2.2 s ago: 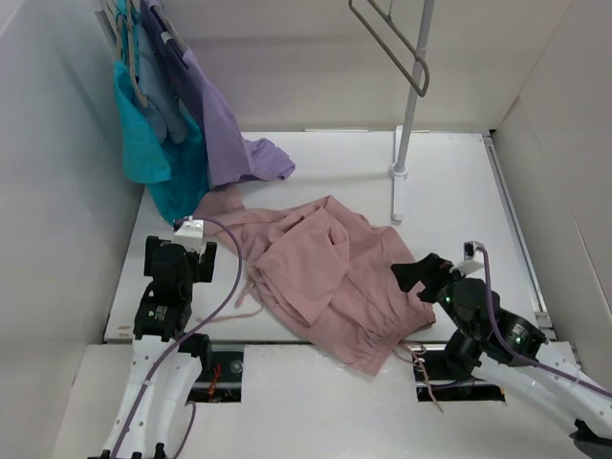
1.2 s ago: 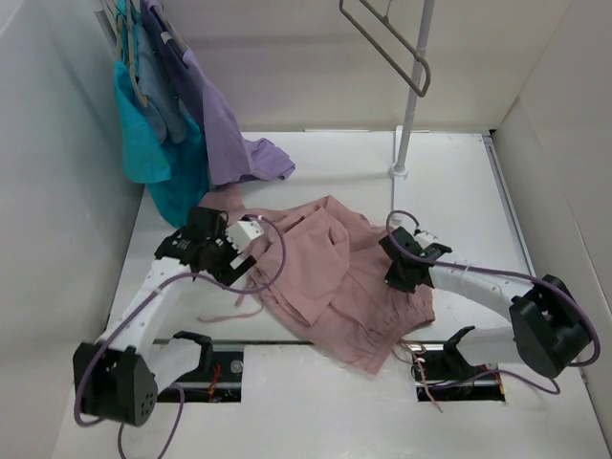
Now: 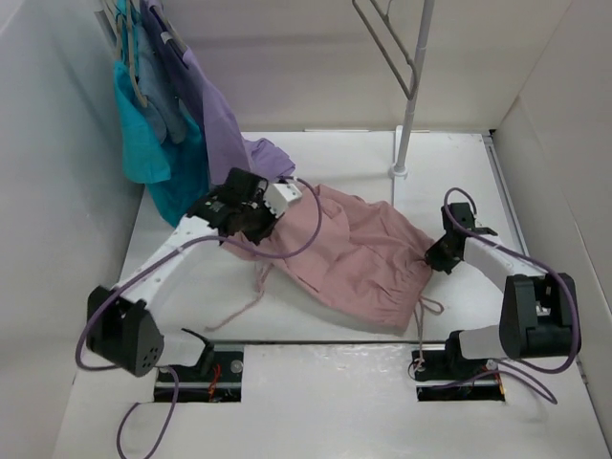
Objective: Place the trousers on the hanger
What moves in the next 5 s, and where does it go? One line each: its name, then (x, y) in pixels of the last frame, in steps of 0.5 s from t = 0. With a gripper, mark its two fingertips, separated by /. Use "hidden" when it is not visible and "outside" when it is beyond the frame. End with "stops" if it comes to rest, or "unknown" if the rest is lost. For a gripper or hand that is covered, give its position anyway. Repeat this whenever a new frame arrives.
pink trousers: (338, 254) (330, 219) (335, 219) (336, 219) (340, 217) (344, 216) (342, 217) (340, 218) (342, 223) (329, 229) (312, 245)
robot's left gripper: (269, 232)/(270, 234) (256, 205)/(279, 229) (289, 218)/(307, 245) (295, 247)/(296, 248) (263, 204)/(279, 225) (311, 246)/(318, 273) (306, 248)/(307, 251) (263, 198)/(264, 199) (115, 245)/(117, 246) (127, 256)/(129, 256) (114, 315)/(116, 315)
robot's right gripper: (431, 265)/(431, 265) (430, 158)/(456, 174) (422, 235)/(446, 254) (425, 248)/(425, 248) (449, 219)/(449, 219) (443, 228)/(443, 228) (445, 231)/(445, 231) (467, 214)/(467, 214) (487, 201)/(487, 201) (477, 206)/(477, 206) (468, 236)/(468, 236)

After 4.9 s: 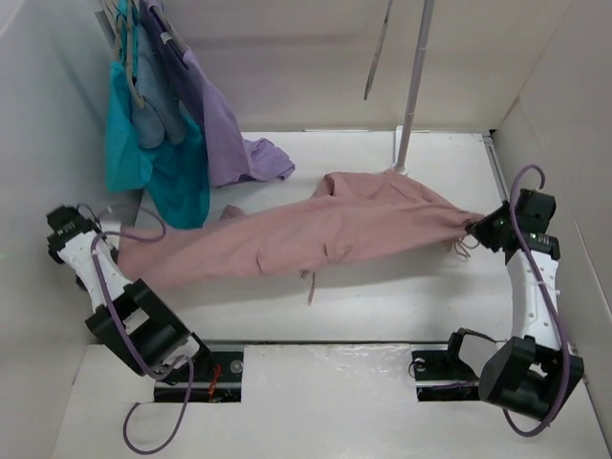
pink trousers: (311, 233) (316, 257) (318, 257) (318, 257) (318, 257) (318, 257) (319, 253) (324, 240) (320, 246) (320, 254) (320, 262)
robot's left gripper: (102, 294)/(104, 294) (112, 330)/(123, 330) (132, 259)/(159, 273) (204, 222)/(227, 229) (223, 215)/(245, 216) (236, 223)/(237, 223) (223, 212)/(225, 212) (144, 167)/(146, 167) (143, 197)/(144, 197) (147, 234)/(149, 234) (144, 269)/(146, 269)
robot's right gripper: (471, 228)/(471, 228) (475, 244)/(483, 259) (493, 217)/(513, 246) (465, 184)/(487, 205) (448, 193)/(469, 212) (456, 196)/(480, 214) (461, 217)/(461, 217) (494, 192)/(496, 193) (491, 188)/(492, 189) (488, 206)/(489, 208) (488, 225)/(489, 227)

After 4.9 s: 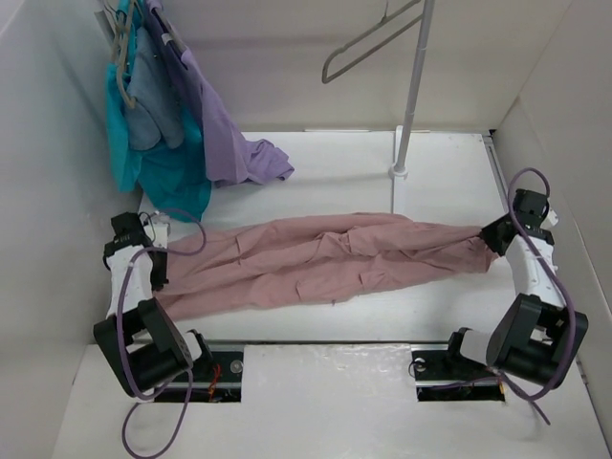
robot's left gripper: (157, 288)/(158, 288) (126, 248)/(128, 248) (138, 325)/(161, 327) (126, 302)/(153, 305) (145, 315)/(174, 316) (165, 311)/(170, 312) stops
robot's right gripper: (486, 237)/(487, 239) (489, 208)/(490, 209) (484, 241)/(501, 270) (518, 208)/(535, 240) (475, 227)/(488, 254) (481, 231)/(481, 231) (470, 184)/(470, 184) (471, 189)/(478, 195) (503, 188)/(518, 217) (458, 179)/(474, 205) (446, 212)/(450, 218)

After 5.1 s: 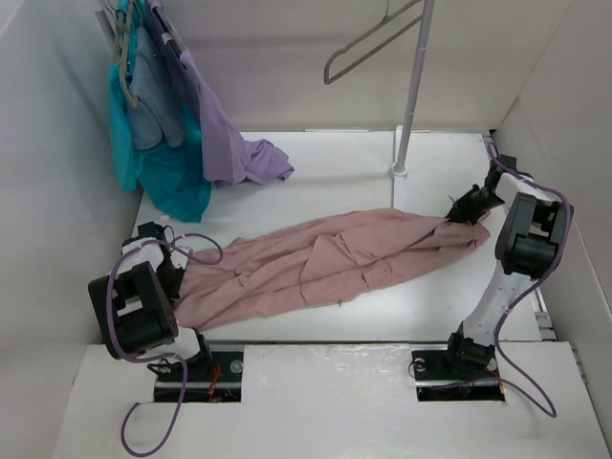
pink trousers: (320, 264) (333, 255) (327, 257) (320, 259) (320, 259) (316, 259) (308, 261) stops
robot's left gripper: (168, 311)/(170, 312) (168, 311)/(170, 312) (167, 311)/(169, 312) (167, 311)/(169, 311) (165, 308)/(167, 308) (162, 301)/(166, 302) (150, 235)/(164, 238) (307, 236)/(317, 260) (327, 254)/(327, 256) (326, 296)/(327, 319) (336, 220)/(348, 243)
robot's right gripper: (446, 221)/(446, 221) (438, 177)/(438, 177) (453, 224)/(453, 224) (469, 222)/(479, 240) (477, 207)/(492, 229) (458, 218)/(469, 236) (463, 233)/(463, 233) (466, 234)/(466, 234) (469, 234)/(469, 234) (474, 229)/(474, 229) (475, 229)/(475, 229)

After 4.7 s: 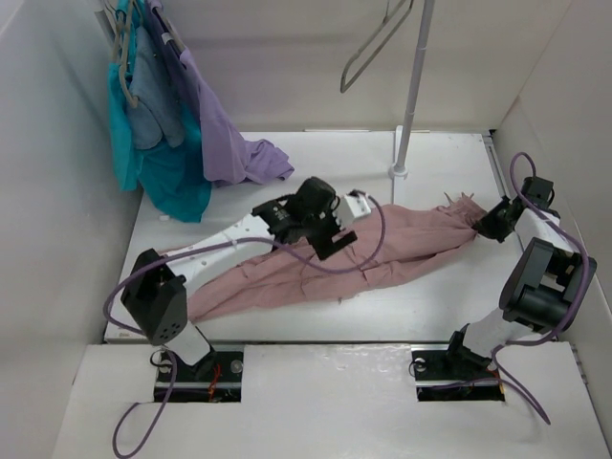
pink trousers: (308, 262) (308, 262) (308, 264) (315, 263) (359, 254) (359, 252) (312, 270) (293, 273) (275, 272) (271, 278) (271, 280)
robot's left gripper: (326, 224)/(338, 250) (331, 243)/(339, 259) (339, 285)/(340, 290) (330, 280)/(330, 315) (250, 237)/(270, 264) (234, 261)/(249, 275) (218, 265)/(231, 273) (208, 264)/(220, 269) (210, 265)/(211, 265) (148, 243)/(177, 244) (188, 233)/(214, 244)
robot's right gripper: (475, 229)/(475, 229) (476, 230)/(476, 230) (475, 231)/(475, 231) (485, 220)/(485, 220) (535, 169)/(535, 169) (489, 126)/(489, 126) (294, 220)/(294, 220) (250, 248)/(250, 248) (221, 230)/(221, 230) (212, 320)/(223, 296) (207, 308)/(223, 273)

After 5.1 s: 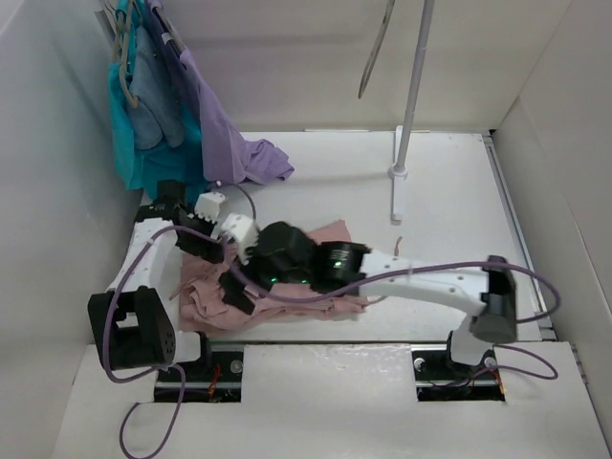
pink trousers: (271, 280) (269, 282) (278, 274) (317, 251) (315, 252) (315, 257) stops
robot's left gripper: (198, 247)/(222, 259) (184, 275)/(208, 286) (212, 266)/(214, 267) (227, 213)/(251, 228) (243, 244)/(246, 245) (233, 251)/(236, 252) (213, 229)/(237, 245) (217, 234)/(240, 251) (215, 235)/(240, 253) stops
robot's right gripper: (224, 294)/(243, 262) (325, 263)/(354, 262) (353, 259)/(353, 259) (379, 244)/(404, 252) (379, 264)/(402, 273) (394, 265)/(395, 267) (399, 222)/(421, 231) (381, 244)/(381, 244) (417, 97)/(449, 103) (383, 24)/(413, 32) (370, 50)/(376, 52)

